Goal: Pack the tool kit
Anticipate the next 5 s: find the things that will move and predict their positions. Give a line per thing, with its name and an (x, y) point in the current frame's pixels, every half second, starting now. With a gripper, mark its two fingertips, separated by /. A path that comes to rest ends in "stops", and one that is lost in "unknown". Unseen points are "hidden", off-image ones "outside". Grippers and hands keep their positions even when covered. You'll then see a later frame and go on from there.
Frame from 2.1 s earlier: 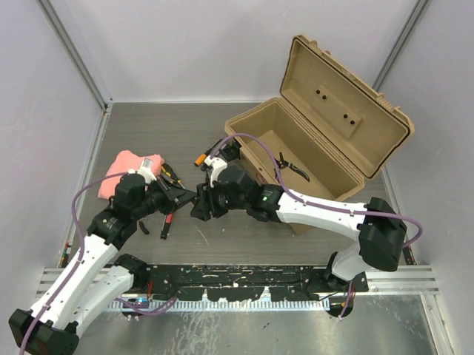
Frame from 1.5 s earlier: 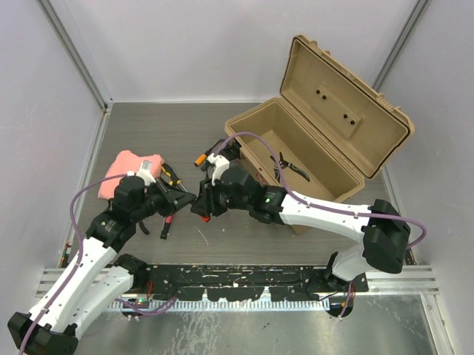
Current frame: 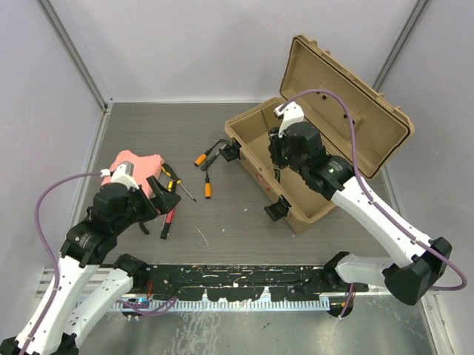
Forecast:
red-handled screwdriver: (270, 137) (284, 161) (287, 167) stops
red and black utility knife: (168, 219) (168, 219) (168, 219) (168, 219) (168, 219) (168, 219) (168, 219) (170, 218) (171, 217) (172, 216) (175, 211)
black and yellow screwdriver: (167, 201) (167, 201) (167, 201) (167, 201) (167, 201) (167, 201) (165, 203) hidden hidden (156, 205) (154, 205)
robot's left gripper: (157, 205)/(179, 196) (157, 220)/(182, 211) (157, 223)/(182, 214) (159, 230)/(184, 220) (159, 232)/(185, 223) (156, 231)/(181, 221) (157, 233)/(182, 225) (161, 233)/(182, 227) (166, 231)/(182, 226) (171, 228)/(175, 227) (175, 222)/(179, 221)
robot's right gripper: (270, 148)/(276, 146) (288, 170)/(293, 167) (287, 170)/(291, 167) (286, 174)/(291, 171) (286, 172)/(294, 167) (282, 138)/(298, 131) (268, 162)/(282, 157) (272, 165)/(287, 161) (280, 162)/(296, 159) (284, 161)/(300, 160) (284, 161)/(301, 160)

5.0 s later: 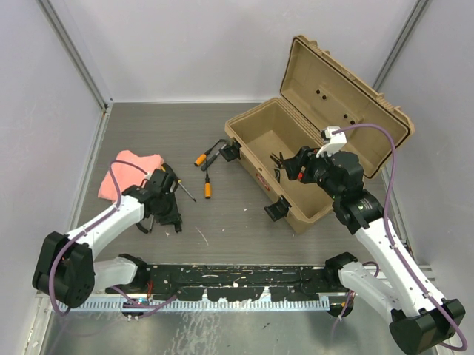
red and black utility knife: (175, 211) (178, 200) (181, 188) (188, 189) (196, 194) (199, 197) (199, 197) (207, 192) (235, 171) (274, 150) hidden
robot's left gripper: (176, 222)/(179, 221) (182, 211)/(185, 210) (188, 199)/(190, 198) (202, 198)/(203, 198) (204, 206)/(204, 207) (206, 210)/(206, 212) (204, 211)/(204, 213) (201, 209)/(207, 217) (175, 202)/(194, 206) (162, 201)/(185, 203) (158, 201)/(182, 203)
robot's right gripper: (284, 161)/(301, 160) (281, 161)/(297, 158) (269, 165)/(281, 159) (237, 186)/(245, 177) (208, 199)/(215, 188) (195, 202)/(198, 194) (193, 200)/(194, 198) (200, 195)/(202, 192) (230, 173)/(234, 170) (276, 148)/(281, 146) (293, 159)/(297, 156)

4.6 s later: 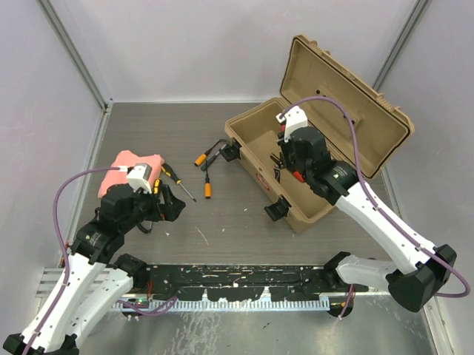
red and black utility knife: (286, 146) hidden hidden hidden (291, 175) stops
robot's left gripper: (160, 200)/(184, 202) (156, 202)/(181, 202) (155, 202)/(179, 202) (153, 203)/(178, 203) (155, 205)/(180, 205) (154, 207)/(179, 206) (153, 211)/(179, 209) (153, 214)/(179, 211) (153, 215)/(177, 212) (155, 208)/(175, 205) (156, 196)/(174, 192)
robot's right gripper: (285, 148)/(290, 147) (295, 163)/(299, 161) (297, 171)/(301, 168) (292, 174)/(296, 171) (289, 173)/(297, 169) (284, 152)/(296, 147) (280, 150)/(296, 147) (276, 145)/(294, 139) (276, 151)/(294, 144) (273, 155)/(290, 147) (275, 159)/(292, 150)

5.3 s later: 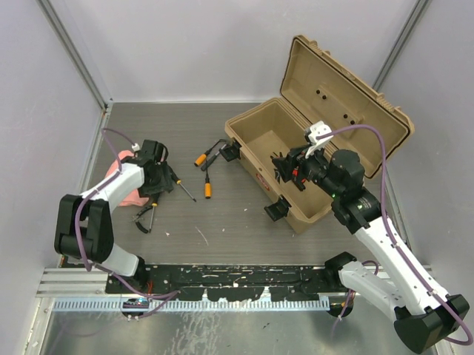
black and yellow screwdriver: (154, 205) (154, 205) (159, 204) (168, 203) (172, 200) (182, 194) (195, 192) (207, 197) (217, 200) (222, 196) (241, 177)
robot's left gripper: (151, 195)/(168, 191) (151, 201)/(165, 197) (158, 200)/(164, 198) (168, 199)/(172, 198) (171, 200)/(175, 198) (179, 189)/(182, 187) (207, 191)/(209, 190) (218, 194)/(219, 194) (219, 193)/(220, 193) (214, 194)/(220, 196) (177, 188)/(197, 190)
robot's right gripper: (274, 159)/(291, 149) (274, 161)/(291, 152) (273, 162)/(290, 153) (273, 162)/(290, 154) (274, 162)/(291, 155) (263, 160)/(278, 154) (237, 168)/(246, 161) (215, 183)/(223, 176) (208, 181)/(211, 178) (211, 178)/(216, 175) (230, 158)/(237, 153)

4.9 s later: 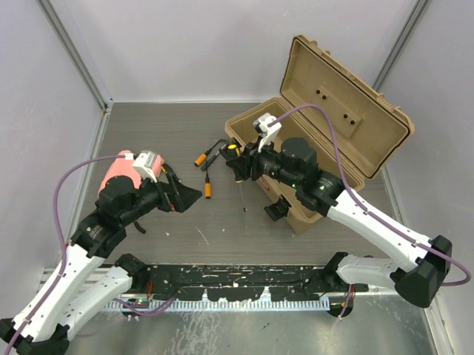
black and yellow screwdriver: (238, 177) (258, 172) (277, 167) (294, 162) (295, 165) (295, 166) (295, 167) (294, 168) (295, 168) (300, 168) (302, 169)
robot's left gripper: (182, 189)/(201, 191) (151, 191)/(178, 191) (149, 195)/(176, 196) (146, 200)/(173, 200) stops
robot's right gripper: (228, 161)/(235, 156) (249, 141)/(258, 136) (266, 136)/(275, 131) (288, 147)/(296, 142) (287, 151)/(295, 146) (285, 156)/(292, 151) (286, 157)/(292, 152) (285, 157)/(292, 153) (284, 158)/(292, 153) (278, 136)/(290, 130) (265, 138)/(281, 130)

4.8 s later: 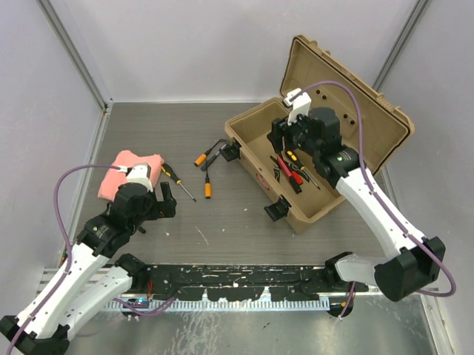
black and yellow screwdriver: (179, 182) (179, 182) (179, 182) (179, 182) (178, 183) (177, 184) (178, 190) (180, 196) (185, 200) (193, 203) (200, 207)
robot's left gripper: (148, 203)/(175, 201) (152, 205)/(178, 200) (157, 199)/(180, 186) (162, 186)/(182, 172) (166, 186)/(181, 175) (171, 183)/(176, 180) (177, 190)/(179, 189) (174, 193)/(177, 191) (185, 194)/(187, 193) (193, 195)/(194, 195) (205, 205)/(206, 205)
robot's right gripper: (268, 135)/(284, 127) (259, 145)/(275, 135) (258, 156)/(271, 145) (259, 166)/(276, 151) (259, 169)/(277, 153) (259, 169)/(277, 154) (259, 170)/(277, 156) (259, 167)/(278, 156) (253, 164)/(270, 159) (235, 177)/(249, 168) (211, 190)/(223, 178)

